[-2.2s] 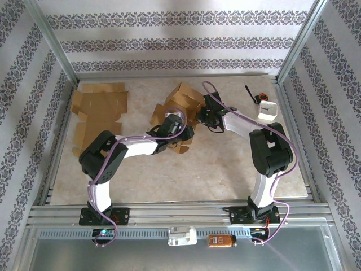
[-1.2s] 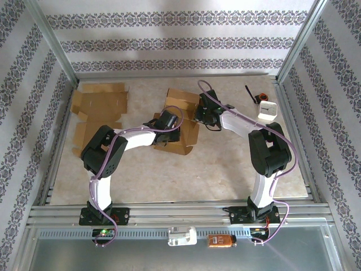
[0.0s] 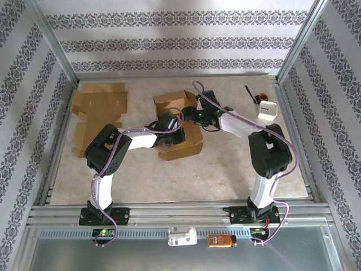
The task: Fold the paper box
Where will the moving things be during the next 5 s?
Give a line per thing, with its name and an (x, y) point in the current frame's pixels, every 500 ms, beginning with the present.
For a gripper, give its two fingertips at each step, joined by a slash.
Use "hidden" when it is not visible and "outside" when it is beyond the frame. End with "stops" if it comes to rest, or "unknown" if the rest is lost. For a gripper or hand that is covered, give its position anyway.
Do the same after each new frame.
brown cardboard box: (178, 125) (178, 125) (178, 125) (178, 125) (178, 125) (177, 125) (177, 125) (178, 124) (182, 127) (184, 142) (180, 145)
robot's left gripper: (184, 138)/(184, 138) (185, 138)/(185, 138) (181, 123)/(185, 123) (139, 99)/(150, 96) (148, 106)/(159, 100) (152, 106)/(161, 102) (153, 106)/(161, 102) (154, 106)/(162, 102) (151, 107)/(161, 100) (138, 116)/(148, 107) (148, 127)/(158, 117)
robot's right gripper: (183, 116)/(194, 119) (199, 100)/(211, 103) (208, 93)/(217, 92) (205, 102)/(211, 93) (197, 105)/(200, 95) (191, 107)/(193, 97) (185, 107)/(186, 98) (181, 104)/(185, 98) (181, 100)/(181, 100) (183, 112)/(183, 111) (182, 117)/(183, 117)

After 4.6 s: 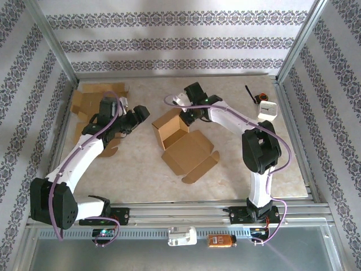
brown cardboard box: (184, 146) (179, 145) (181, 143) (182, 141) (183, 139) (189, 134) (188, 129) (187, 128) (187, 128) (172, 122) (172, 122)
robot's left gripper: (139, 122)/(149, 113) (150, 127)/(159, 119) (154, 126)/(160, 119) (154, 125)/(161, 119) (138, 116)/(150, 109) (113, 123)/(130, 118) (114, 127)/(131, 122) (130, 127)/(146, 125) (138, 128)/(152, 127) (132, 128)/(148, 126) (132, 110)/(149, 110)
robot's right gripper: (184, 116)/(184, 116) (182, 117)/(182, 117) (184, 122)/(188, 120) (183, 120)/(187, 118) (189, 110)/(189, 110) (180, 119)/(179, 118) (177, 137)/(171, 132) (194, 114)/(210, 105) (197, 146)/(208, 148) (185, 138)/(189, 138) (188, 112)/(207, 112)

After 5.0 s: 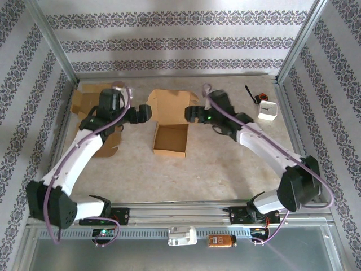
robot's left gripper: (132, 110)/(149, 111) (144, 97)/(159, 106) (150, 103)/(160, 110) (150, 108)/(159, 112) (152, 114)/(160, 116) (155, 122)/(162, 123) (156, 132)/(163, 132) (140, 120)/(154, 123) (137, 115)/(152, 124) (143, 107)/(156, 117) (150, 111)/(157, 116)
robot's right gripper: (188, 113)/(206, 113) (190, 109)/(204, 110) (186, 110)/(197, 109) (186, 112)/(196, 110) (185, 114)/(193, 113) (185, 120)/(192, 120) (186, 128)/(192, 128) (189, 122)/(194, 122) (188, 116)/(193, 116) stops

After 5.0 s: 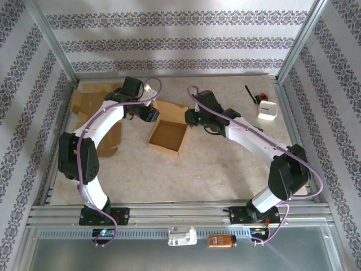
brown cardboard box: (169, 128) (171, 128) (175, 127) (178, 127) (180, 127) (182, 134) (182, 139) stops
robot's left gripper: (150, 111)/(157, 116) (151, 116)/(157, 118) (156, 118)/(157, 118) (162, 119)/(162, 119) (165, 121)/(165, 121) (166, 134)/(171, 135) (163, 142)/(172, 144) (164, 148)/(176, 152) (141, 121)/(149, 115) (160, 127)/(168, 119) (165, 137)/(170, 131)
robot's right gripper: (188, 116)/(193, 116) (189, 117)/(192, 117) (192, 114)/(192, 114) (193, 116)/(193, 116) (194, 120)/(194, 120) (194, 131)/(198, 130) (189, 136)/(203, 134) (189, 138)/(207, 134) (195, 105)/(208, 108) (192, 121)/(200, 123) (191, 131)/(198, 132)

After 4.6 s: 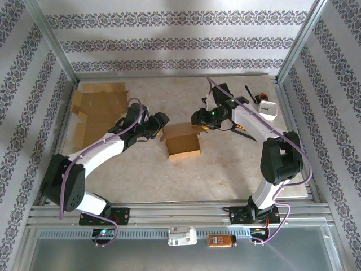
brown cardboard box: (182, 140) (183, 141) (184, 142) (186, 142) (185, 143) (185, 144) (185, 144) (184, 142) (184, 138) (184, 134) (180, 130)
robot's left gripper: (162, 128)/(169, 121) (165, 139)/(170, 134) (166, 143)/(170, 140) (163, 144)/(171, 138) (165, 147)/(171, 144) (156, 134)/(169, 131) (159, 139)/(171, 135) (162, 142)/(174, 135) (169, 140)/(178, 132) (175, 137)/(179, 131) (167, 132)/(171, 124)
robot's right gripper: (192, 124)/(199, 126) (191, 132)/(198, 133) (194, 136)/(201, 137) (195, 134)/(207, 135) (195, 144)/(205, 145) (204, 134)/(212, 135) (200, 140)/(203, 140) (198, 138)/(199, 139) (202, 137)/(203, 138) (201, 136)/(209, 138) (183, 156)/(192, 134)

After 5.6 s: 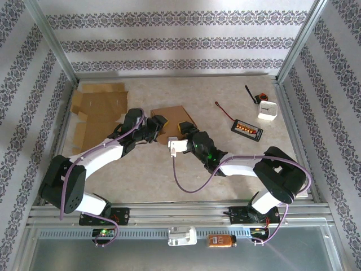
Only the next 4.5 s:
brown cardboard box: (174, 125) (177, 133) (179, 141) (182, 150) (182, 149) stops
robot's left gripper: (165, 131)/(168, 123) (148, 122)/(156, 108) (126, 115)/(144, 128) (132, 129)/(148, 144) (136, 131)/(152, 142) (145, 135)/(159, 141) (147, 135)/(161, 141) (149, 136)/(162, 142) (152, 137)/(161, 140) (158, 139)/(159, 139)
robot's right gripper: (178, 134)/(179, 124) (186, 138)/(188, 129) (186, 149)/(184, 140) (183, 152)/(182, 140) (181, 136)/(186, 122) (203, 137)/(212, 133) (202, 138)/(206, 135) (201, 137)/(203, 137) stops

